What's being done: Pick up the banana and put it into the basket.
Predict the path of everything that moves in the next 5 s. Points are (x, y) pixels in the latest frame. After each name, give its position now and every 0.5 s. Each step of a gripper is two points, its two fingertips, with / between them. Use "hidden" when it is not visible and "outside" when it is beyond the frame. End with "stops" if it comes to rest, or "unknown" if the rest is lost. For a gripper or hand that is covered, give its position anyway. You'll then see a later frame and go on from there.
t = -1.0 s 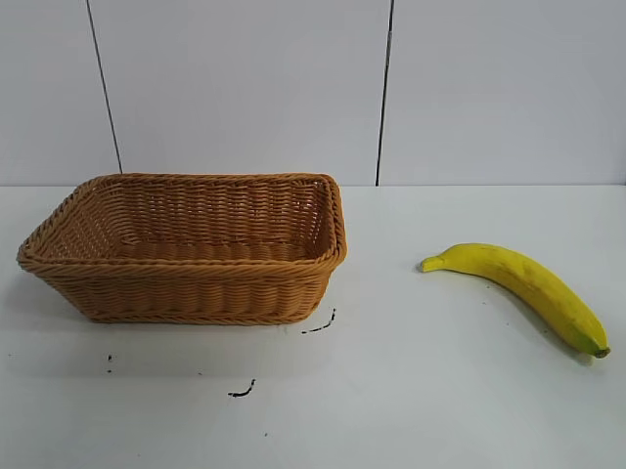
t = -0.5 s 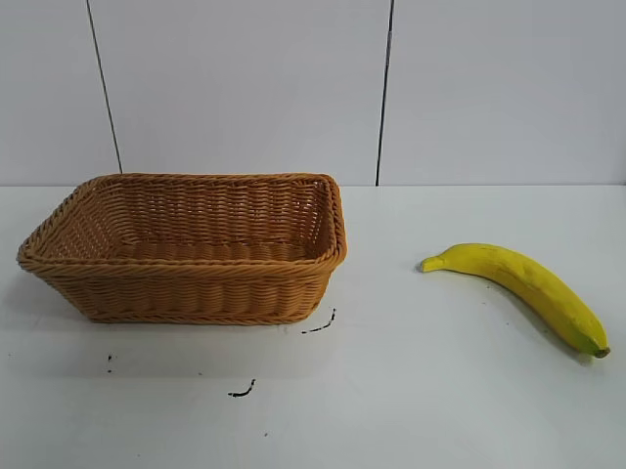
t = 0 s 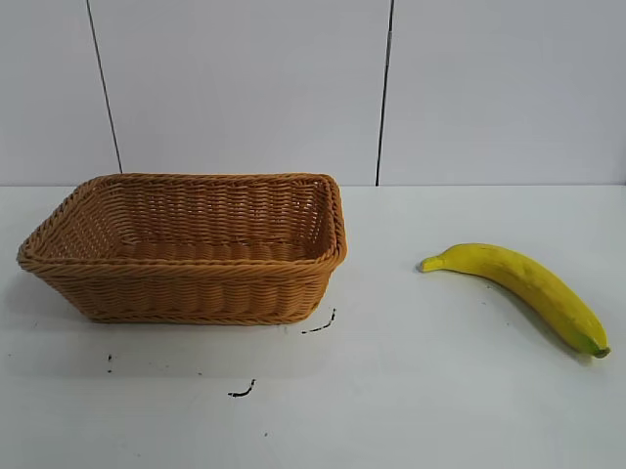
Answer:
yellow banana: (528, 283) (528, 283) (528, 283) (528, 283) (528, 283) (528, 283) (528, 283) (531, 284) (533, 236) (505, 137) (408, 86)
black robot gripper: outside outside outside (536, 216)/(597, 189) (514, 256)/(573, 230) (492, 290)/(553, 270) (495, 297)/(551, 277) (510, 303)/(554, 282) (519, 251)/(554, 231) (495, 153)/(531, 133) (402, 105)/(434, 84)

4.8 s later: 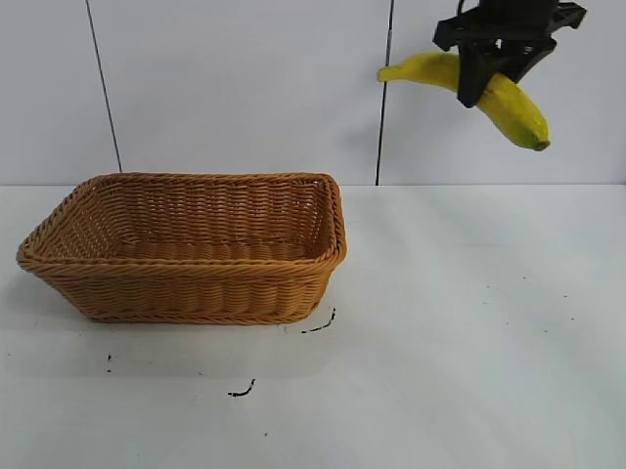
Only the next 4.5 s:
yellow banana: (476, 87) (335, 85) (218, 108) (187, 195) (189, 223) (198, 246) stops
black robot gripper: (468, 106)/(505, 85) (330, 104)/(357, 83) (216, 129)/(235, 107) (180, 218)/(202, 197) (172, 233)/(196, 212) (178, 165)/(231, 142) (283, 114)/(350, 101) outside outside outside

